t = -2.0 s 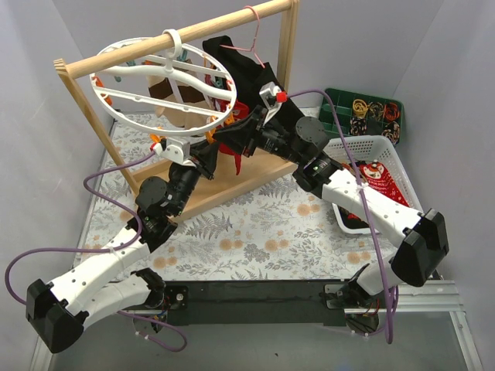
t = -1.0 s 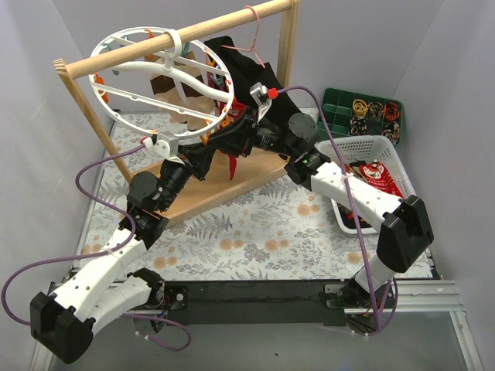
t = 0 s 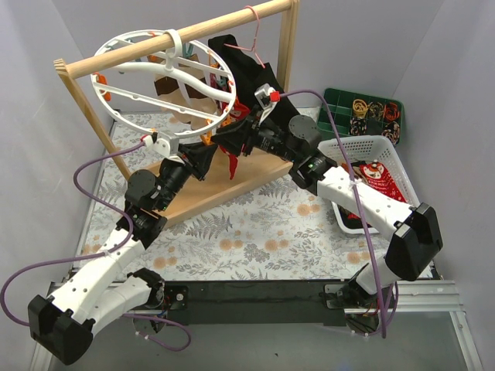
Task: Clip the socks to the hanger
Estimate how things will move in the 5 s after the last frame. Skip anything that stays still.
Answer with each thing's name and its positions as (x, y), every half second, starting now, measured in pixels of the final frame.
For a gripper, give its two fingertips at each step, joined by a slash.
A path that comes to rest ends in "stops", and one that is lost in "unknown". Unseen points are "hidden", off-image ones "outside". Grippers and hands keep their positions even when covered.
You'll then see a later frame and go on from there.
red Christmas sock: (232, 135) (230, 135) (231, 133) (237, 130) (236, 129) (239, 128) (240, 128) (241, 128) (240, 131) (233, 135) (233, 135)
brown and beige striped socks: (184, 94) (183, 94) (184, 94) (185, 95) (182, 100) (184, 103) (186, 104) (185, 104) (183, 106) (177, 109) (176, 109)
robot's left gripper: (213, 142)/(217, 144) (215, 143)/(220, 145) (220, 150)/(225, 153) (199, 135)/(212, 137) (199, 122)/(213, 123) (202, 118)/(215, 120) (204, 119)/(217, 120) (205, 119)/(217, 120) (202, 119)/(216, 121) (204, 121)/(225, 137) (209, 112)/(229, 129)
robot's right gripper: (211, 136)/(216, 130) (209, 138)/(214, 132) (212, 135)/(213, 135) (213, 141)/(213, 140) (213, 149)/(217, 144) (213, 140)/(220, 131) (211, 133)/(219, 124) (213, 129)/(221, 121) (216, 126)/(216, 126) stops

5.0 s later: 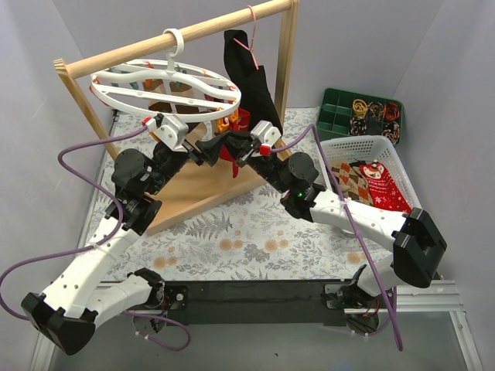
white round clip hanger: (166, 89) (165, 89) (164, 88) (163, 88) (161, 85) (159, 81) (158, 77) stops
brown and beige striped socks: (176, 109) (176, 109) (175, 108) (173, 107) (171, 105) (171, 101) stops
robot's left gripper: (208, 113)/(229, 130) (214, 109)/(232, 124) (221, 113)/(231, 122) (222, 114)/(230, 120) (217, 117)/(224, 121) (212, 118)/(219, 120) (210, 117)/(217, 118) stops
robot's right gripper: (218, 129)/(218, 129) (218, 129)/(218, 129) (217, 129)/(218, 129) (218, 132)/(221, 129) (235, 164)/(249, 149) (303, 164)/(324, 157) (350, 171)/(366, 173) (361, 162)/(372, 164) (359, 168)/(370, 171) (366, 167)/(374, 169) (375, 165)/(375, 165)

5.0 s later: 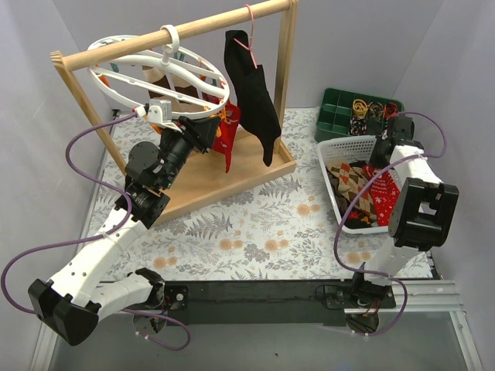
red Christmas sock: (384, 193) (351, 181) (276, 172) (239, 176) (231, 167) (234, 161) (234, 165) (236, 164) (238, 162) (225, 163) (227, 165)
robot's right gripper: (375, 165)/(375, 165) (336, 136)/(336, 136) (267, 155)/(267, 155) (227, 153)/(227, 153) (229, 140)/(229, 140) (224, 135)/(224, 135) (226, 139)/(226, 139) (226, 139)/(226, 139) (225, 134)/(225, 134) (221, 135)/(221, 135) (219, 131)/(219, 131)

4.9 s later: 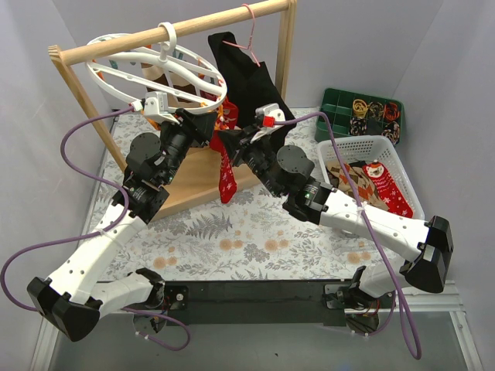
white round clip hanger: (156, 73) (160, 73) (162, 77) (159, 79) (160, 79) (160, 79) (160, 79) (160, 79) (168, 77) (182, 75) (190, 74)
red Christmas sock: (224, 128) (227, 126) (232, 125) (228, 126) (228, 124) (228, 124) (228, 124) (228, 124) (229, 116) (231, 101) (236, 98)
red Christmas sock: (227, 165) (229, 162) (226, 157) (207, 154) (214, 148) (217, 149) (214, 148) (215, 148) (223, 142) (236, 129) (253, 128)
brown and beige striped socks: (171, 97) (176, 95) (186, 94) (177, 102) (179, 103) (176, 103) (177, 103) (176, 103) (177, 99) (180, 93) (193, 92)
robot's left gripper: (208, 112)/(215, 112) (207, 117)/(220, 115) (201, 123)/(223, 120) (183, 138)/(211, 139) (174, 143)/(205, 151) (173, 156)/(203, 162) (136, 140)/(169, 143) (145, 116)/(173, 116) (168, 111)/(176, 112) (204, 120)/(211, 121) (213, 123)/(222, 124)
robot's right gripper: (219, 130)/(219, 130) (220, 128)/(220, 128) (217, 132)/(227, 128) (237, 138)/(254, 128) (245, 167)/(259, 154) (242, 170)/(255, 157) (226, 155)/(239, 140) (227, 154)/(239, 139) (229, 151)/(241, 136) (228, 149)/(240, 134) (229, 123)/(242, 114)

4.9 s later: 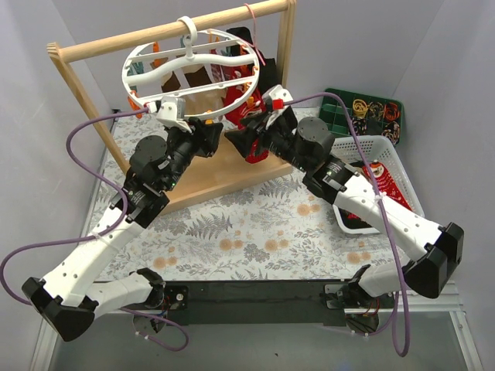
red Christmas sock: (237, 97) (232, 103) (226, 106) (224, 107) (225, 108) (225, 109) (225, 110) (224, 110) (224, 108) (225, 102) (225, 98)
brown and beige striped socks: (193, 91) (188, 95) (186, 99) (181, 100) (182, 102) (184, 105) (185, 106) (184, 104) (183, 104) (181, 98) (179, 95)
robot's left gripper: (214, 123)/(223, 124) (209, 134)/(227, 138) (200, 130)/(220, 133) (197, 110)/(215, 109) (201, 104)/(212, 103) (209, 99)/(212, 99) (210, 96)/(211, 96) (210, 102)/(212, 102) (210, 105)/(212, 104) (195, 122)/(209, 121) (205, 124)/(229, 126)
robot's right gripper: (226, 132)/(239, 120) (236, 102)/(249, 96) (241, 99)/(254, 94) (239, 101)/(252, 95) (239, 101)/(252, 95) (239, 103)/(252, 96) (243, 124)/(254, 111) (216, 123)/(226, 107) (214, 114)/(215, 112) (216, 123)/(216, 122) (218, 123)/(219, 122)

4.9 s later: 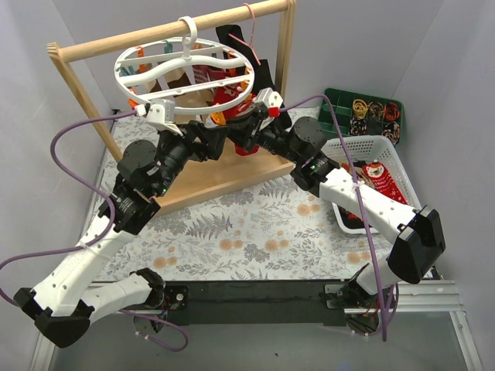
brown and beige striped socks: (179, 95) (176, 95) (173, 94) (171, 93) (164, 92) stops
robot's left gripper: (203, 124)/(226, 126) (201, 114)/(222, 113) (209, 110)/(224, 110) (209, 109)/(225, 109) (217, 110)/(224, 110) (216, 113)/(223, 114) (215, 114)/(223, 115) (215, 116)/(223, 117) stops
robot's right gripper: (218, 123)/(218, 122) (218, 124)/(219, 123) (218, 122)/(219, 121) (219, 122)/(219, 121) (220, 125)/(222, 122) (245, 155)/(259, 140) (331, 162)/(353, 160) (365, 164)/(379, 167) (366, 162)/(376, 165) (371, 167)/(371, 167) (371, 153)/(371, 153)

